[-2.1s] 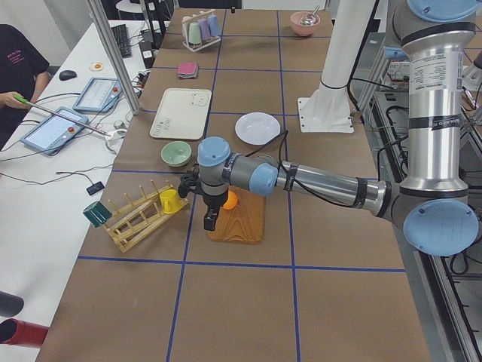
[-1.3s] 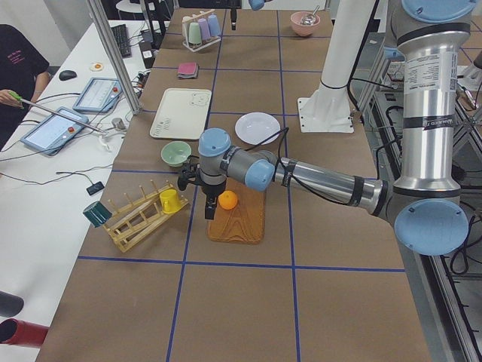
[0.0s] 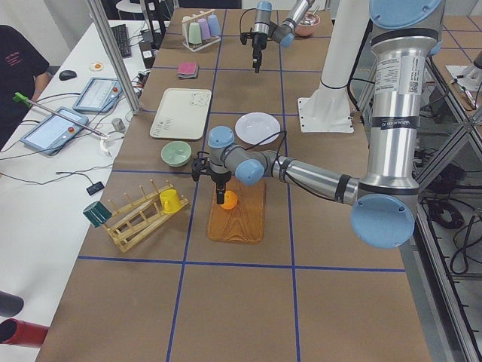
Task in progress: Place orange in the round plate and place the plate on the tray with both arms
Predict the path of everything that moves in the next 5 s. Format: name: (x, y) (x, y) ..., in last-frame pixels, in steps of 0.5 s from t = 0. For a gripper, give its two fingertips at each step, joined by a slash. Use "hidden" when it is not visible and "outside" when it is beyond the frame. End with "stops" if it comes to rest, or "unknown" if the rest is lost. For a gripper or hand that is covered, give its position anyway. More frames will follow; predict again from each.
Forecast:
orange: (228, 200) (228, 200) (228, 200) (228, 200) (228, 200) (228, 200) (228, 193) (226, 177) (225, 161) (238, 143) (250, 125)
left gripper: (220, 204)/(221, 199) (221, 205)/(222, 199) (222, 206)/(223, 200) (222, 206)/(223, 200) (223, 208)/(225, 200) (224, 210)/(226, 201) (224, 203)/(226, 194) (224, 186)/(225, 178) (224, 169)/(224, 161) (236, 150)/(237, 142) (249, 131)/(250, 124)
right gripper: (257, 73)/(258, 69) (259, 76)/(260, 72) (261, 78)/(262, 75) (263, 80)/(263, 77) (264, 82)/(265, 78) (265, 83)/(266, 79) (266, 85)/(266, 81) (267, 90)/(268, 86) (268, 95)/(269, 91) (264, 100)/(265, 96) (260, 105)/(261, 101)

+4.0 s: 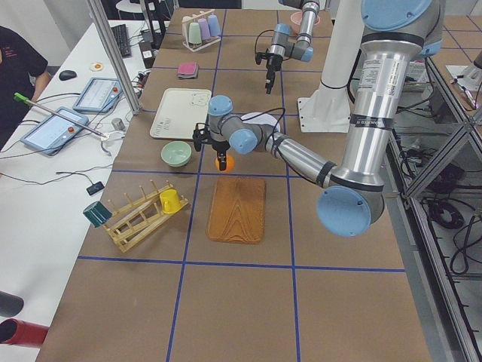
orange: (224, 162) (237, 144) (249, 126) (252, 130) (254, 134) (254, 135) (254, 136) (254, 136) (225, 121) (189, 105) (183, 105)
round white plate: (258, 128) (258, 128) (258, 128) (258, 128) (258, 129) (258, 131) (258, 132) (256, 131) (230, 117) (195, 102) (189, 103)
left gripper: (223, 170)/(224, 162) (236, 151)/(237, 143) (249, 132)/(249, 125) (252, 130)/(252, 123) (253, 129)/(253, 123) (251, 131)/(251, 124) (247, 132)/(248, 125) (241, 133)/(241, 127) (225, 148)/(227, 141) (210, 163)/(213, 157) (209, 165)/(211, 159)
right gripper: (268, 94)/(269, 90) (264, 99)/(265, 96) (260, 105)/(261, 101) (258, 111)/(259, 107) (258, 115)/(258, 111) (258, 116)/(258, 113) (257, 116)/(257, 113) (255, 115)/(255, 112) (234, 101)/(233, 98) (205, 87)/(204, 84) (201, 88)/(199, 85)

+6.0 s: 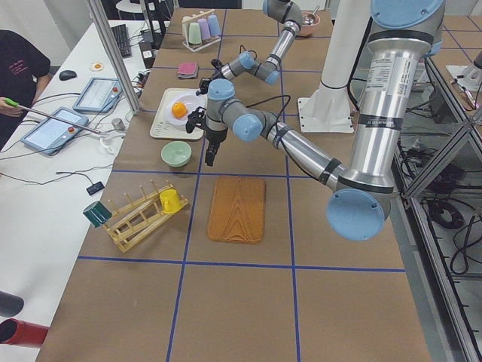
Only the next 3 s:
left gripper: (209, 166)/(211, 160) (208, 167)/(210, 161) (207, 171)/(210, 165) (203, 187)/(207, 180) (201, 202)/(206, 195) (206, 212)/(210, 205) (209, 218)/(213, 210)
right gripper: (198, 96)/(197, 93) (202, 94)/(200, 91) (206, 87)/(204, 83) (211, 59)/(211, 55) (215, 36)/(216, 32) outside outside

